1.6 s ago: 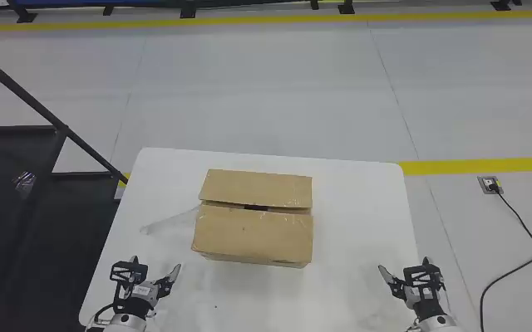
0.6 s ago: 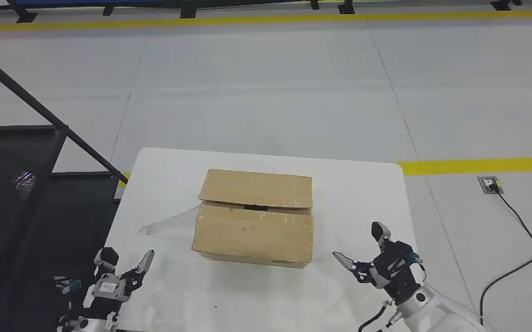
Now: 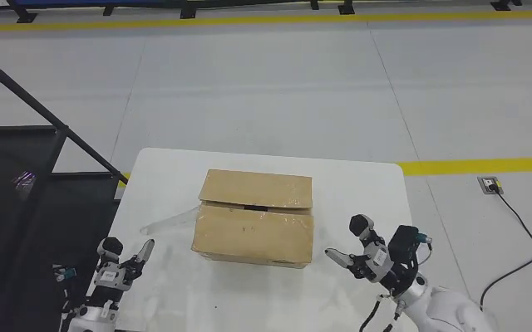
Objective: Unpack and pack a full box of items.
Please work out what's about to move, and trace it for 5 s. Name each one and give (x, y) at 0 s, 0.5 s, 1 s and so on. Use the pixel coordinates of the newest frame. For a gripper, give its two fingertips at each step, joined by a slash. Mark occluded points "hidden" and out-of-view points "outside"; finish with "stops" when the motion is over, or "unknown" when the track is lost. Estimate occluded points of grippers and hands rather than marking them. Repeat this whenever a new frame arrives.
robot's left gripper: (109, 239)/(154, 241) (112, 235)/(153, 236) (126, 226)/(164, 225) (133, 225)/(171, 228) (166, 243)/(204, 270) (172, 250)/(210, 280) (175, 249)/(213, 280) (176, 251)/(214, 281) (176, 252)/(214, 281) (179, 256)/(216, 285) (148, 245)/(192, 268)
robot's right gripper: (325, 254)/(355, 216) (331, 239)/(343, 212) (311, 228)/(314, 214) (324, 271)/(303, 238) (299, 306)/(295, 272) (306, 250)/(298, 235) (293, 215)/(297, 222) (294, 170)/(303, 177) (284, 142)/(304, 153) (281, 143)/(302, 155) (251, 175)/(264, 181)

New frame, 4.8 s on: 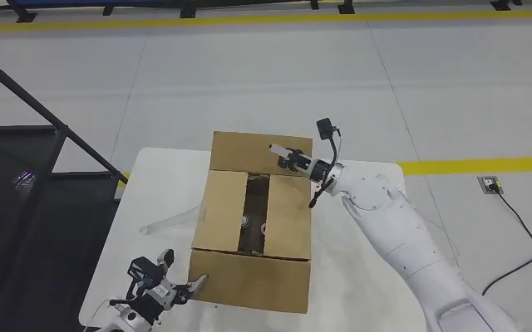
robot's left gripper: (167, 249)/(208, 278) (136, 246)/(182, 263) (141, 252)/(186, 271) (159, 242)/(203, 268) (163, 227)/(208, 247) (143, 238)/(188, 258) (150, 240)/(195, 260) (165, 226)/(210, 248) (140, 222)/(187, 231) (124, 235)/(174, 237) (122, 234)/(173, 237)
robot's right gripper: (271, 146)/(281, 156) (237, 191)/(254, 198) (232, 181)/(244, 198) (225, 172)/(224, 190) (218, 168)/(224, 182) (231, 171)/(253, 178) (217, 184)/(232, 196) (204, 175)/(214, 189) (203, 181)/(208, 191) (233, 209)/(230, 197) (242, 225)/(238, 205)

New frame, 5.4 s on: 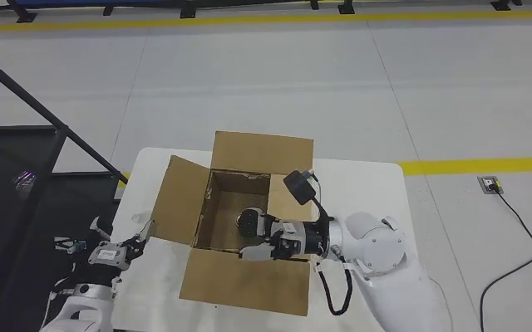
robot's left gripper: (100, 219)/(156, 222) (190, 212)/(233, 236) (249, 215)/(282, 232) (266, 222)/(291, 233) (281, 215)/(304, 234) (311, 213)/(341, 238) (328, 223)/(361, 245) (315, 203)/(351, 230) (190, 177)/(219, 200) (69, 223)/(88, 235) (104, 235)/(120, 253)
robot's right gripper: (243, 258)/(241, 219) (300, 286)/(285, 229) (356, 287)/(332, 235) (369, 279)/(340, 232) (375, 277)/(344, 227) (397, 269)/(366, 222) (445, 300)/(414, 240) (433, 279)/(409, 223) (319, 241)/(331, 204) (229, 243)/(258, 207) (220, 235)/(252, 200)

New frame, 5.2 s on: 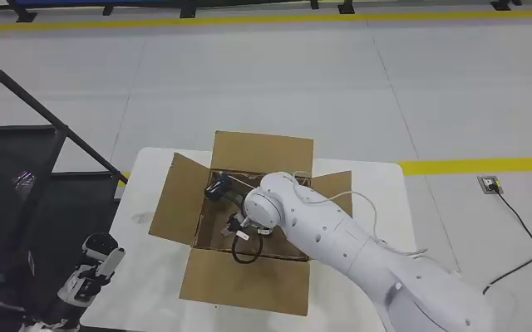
blue spray can: hidden hidden hidden hidden hidden hidden (376, 225) (376, 219) (383, 220) (387, 222) (387, 222)
robot's right gripper: (221, 235)/(253, 202) (225, 238)/(254, 209) (228, 214)/(237, 206) (208, 195)/(218, 186) (356, 174)/(372, 171) (379, 217)/(391, 218) (373, 220)/(384, 221) (375, 214)/(386, 215) (376, 216)/(388, 217) (382, 220)/(395, 222) (374, 208)/(423, 215)

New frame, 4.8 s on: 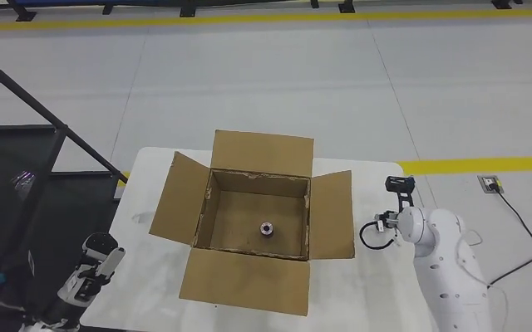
small pink-topped can: (267, 230) (267, 230) (267, 230) hidden hidden hidden hidden (385, 248) stops
robot's right gripper: (373, 217)/(409, 221) (364, 179)/(422, 180) (258, 222)/(298, 193) (248, 237)/(284, 212) (259, 230)/(266, 225) (255, 218)/(262, 213) (356, 218)/(367, 217) (381, 249)/(390, 250) (381, 249)/(389, 250) (369, 244)/(398, 250) (372, 239)/(420, 248)

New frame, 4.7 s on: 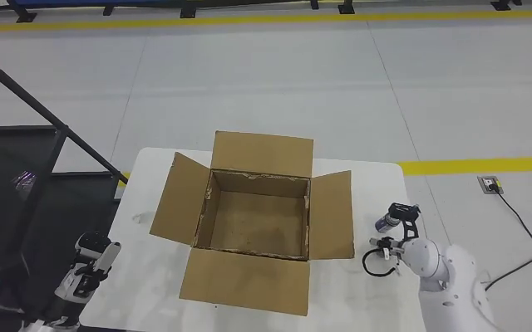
robot's right gripper: (368, 240)/(405, 249) (374, 239)/(424, 248) (376, 235)/(430, 240) (367, 243)/(413, 244) (367, 248)/(403, 246) (382, 240)/(391, 239) (373, 191)/(385, 186) (253, 194)/(259, 187) (232, 220)/(238, 214) (232, 221)/(245, 209) (232, 220)/(248, 207)

